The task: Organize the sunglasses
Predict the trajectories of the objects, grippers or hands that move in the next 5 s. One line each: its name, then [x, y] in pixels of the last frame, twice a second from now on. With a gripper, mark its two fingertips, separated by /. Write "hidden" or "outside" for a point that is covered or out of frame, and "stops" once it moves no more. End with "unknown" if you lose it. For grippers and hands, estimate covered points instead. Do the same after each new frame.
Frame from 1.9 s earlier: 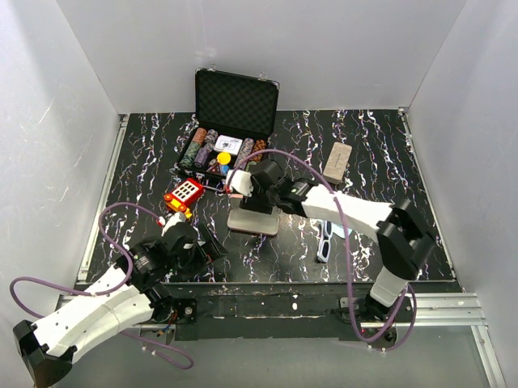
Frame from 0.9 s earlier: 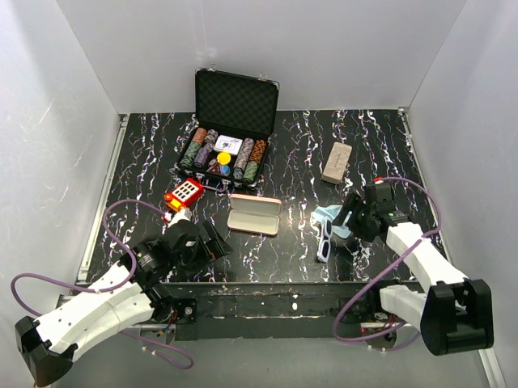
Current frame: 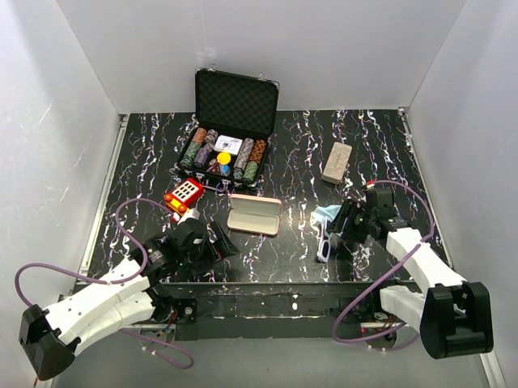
white sunglasses: [325, 240] [325, 240] [321, 227] [313, 191] [307, 181] stops
light blue cleaning cloth: [336, 218] [336, 218] [336, 218] [336, 218] [336, 218] [336, 218] [336, 218] [336, 218] [334, 217] [327, 231] [324, 245]
robot's left gripper: [215, 265]/[238, 250] [215, 264]/[238, 250] [214, 266]/[237, 252] [209, 266]/[233, 252] [206, 267]/[231, 252] [207, 265]/[232, 251] [212, 263]/[237, 250] [214, 262]/[238, 249] [214, 262]/[238, 249] [229, 258]/[253, 246] [259, 254]/[285, 246]
robot's right gripper: [327, 228]/[340, 235] [319, 234]/[331, 239] [325, 230]/[328, 231] [317, 187]/[318, 187] [310, 178]/[318, 181] [315, 190]/[334, 197] [336, 232]/[345, 237] [338, 228]/[344, 232] [341, 230]/[341, 230] [335, 251]/[335, 251] [328, 271]/[328, 271]

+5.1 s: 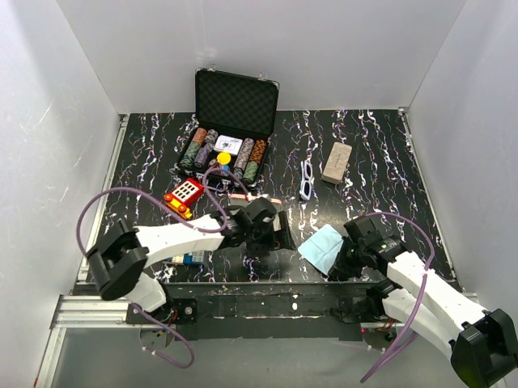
light blue cleaning cloth: [323, 248] [325, 248] [325, 248] [326, 248] [305, 257] [292, 266] [287, 247] stops
robot's left gripper: [269, 253]/[294, 247] [292, 249]/[305, 248] [300, 252]/[306, 252] [305, 249]/[306, 249] [292, 245]/[293, 245] [286, 240]/[288, 240] [288, 226]/[289, 226] [289, 228]/[290, 228] stops
robot's right gripper: [329, 273]/[329, 273] [331, 273]/[331, 273] [331, 273]/[331, 273] [331, 272]/[331, 272] [312, 274]/[312, 274] [310, 267]/[310, 267] [328, 251]/[328, 251] [318, 247]/[319, 247] [303, 250]/[307, 252] [298, 250]/[303, 253] [299, 250]/[302, 252]

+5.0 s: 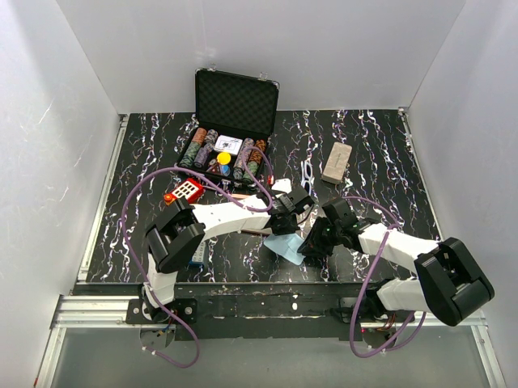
robot's left gripper: [287, 231]/[288, 231] [286, 232]/[287, 232] [286, 233]/[288, 233] [287, 233]/[288, 233] [287, 232]/[288, 232] [281, 234]/[283, 234] [275, 238]/[277, 238] [274, 237]/[275, 237] [265, 240]/[281, 238] [256, 241]/[279, 239] [261, 241]/[277, 240]
robot's right gripper: [299, 250]/[302, 252] [300, 247]/[302, 248] [298, 244]/[301, 246] [298, 243]/[299, 244] [301, 243]/[301, 243] [303, 247]/[303, 247] [302, 250]/[302, 250] [303, 257]/[303, 257] [301, 254]/[307, 258] [307, 254]/[313, 258] [303, 250]/[307, 253]

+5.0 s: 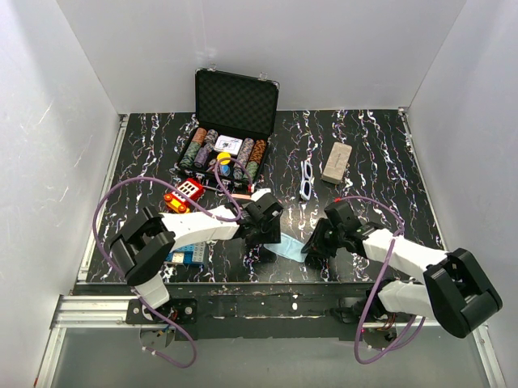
light blue cleaning cloth: [286, 247] [286, 247] [297, 255] [299, 256] [294, 249] [279, 231] [261, 220] [258, 221] stops
robot's left gripper: [261, 241]/[277, 241] [263, 242]/[277, 241] [274, 250]/[284, 251] [282, 249]/[287, 249] [280, 248]/[282, 248] [264, 228]/[266, 228] [243, 216]/[244, 215] [239, 217]/[240, 217] [236, 218]/[238, 218] [232, 219]/[238, 219] [226, 220]/[244, 218]
robot's right gripper: [303, 250]/[307, 252] [304, 251]/[304, 251] [315, 261]/[315, 261] [316, 262]/[316, 262] [312, 254]/[312, 254] [287, 229]/[287, 229] [274, 220]/[274, 220] [273, 220]/[273, 220] [271, 223]/[271, 223] [270, 222]/[274, 223] [268, 219]/[277, 221]

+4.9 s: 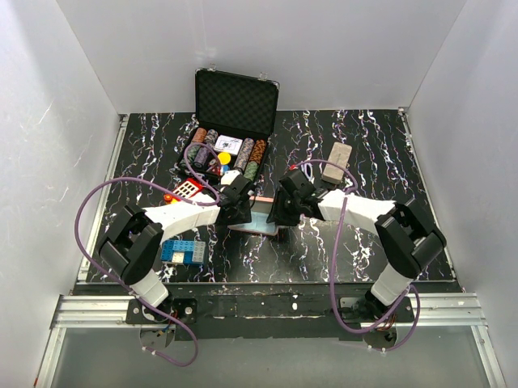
white sunglasses: [306, 180] [306, 180] [306, 180] [306, 180] [306, 180] [304, 179] [299, 187] [281, 222] [280, 231] stops
robot's left gripper: [227, 220]/[243, 219] [221, 213]/[249, 208] [208, 224]/[236, 217] [206, 228]/[234, 220] [205, 230]/[233, 222] [204, 232]/[232, 222] [232, 224]/[256, 218] [256, 217]/[274, 212] [262, 214]/[269, 211] [266, 214]/[268, 214] [266, 209]/[268, 208]
robot's right gripper: [268, 220]/[276, 223] [278, 208]/[300, 213] [301, 175]/[322, 180] [299, 177]/[317, 181] [300, 177]/[311, 180] [307, 180]/[307, 180] [300, 186]/[301, 186] [276, 221]/[276, 220] [273, 231]/[274, 231] [277, 230]/[278, 229] [271, 228]/[283, 224]

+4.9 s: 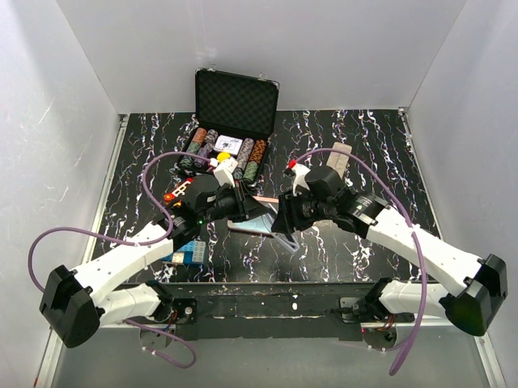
white sunglasses: [282, 229] [282, 229] [277, 229] [275, 232] [274, 233] [273, 233] [272, 233] [273, 225] [274, 218] [263, 214] [261, 218]
robot's left gripper: [266, 210]/[268, 209] [267, 207]/[269, 208] [261, 205]/[261, 208] [262, 204]/[262, 207] [260, 206]/[260, 209] [265, 200]/[265, 204] [263, 198]/[262, 201] [257, 183]/[266, 203] [213, 203]/[238, 198] [188, 240]/[217, 227] [182, 243]/[210, 230]
robot's right gripper: [271, 229]/[281, 224] [278, 222]/[296, 216] [279, 235]/[286, 224] [272, 235]/[270, 227] [273, 240]/[268, 231] [272, 242]/[265, 232] [270, 239]/[267, 235] [265, 224]/[265, 221] [271, 217]/[273, 214] [260, 217]/[261, 214] [259, 223]/[259, 220]

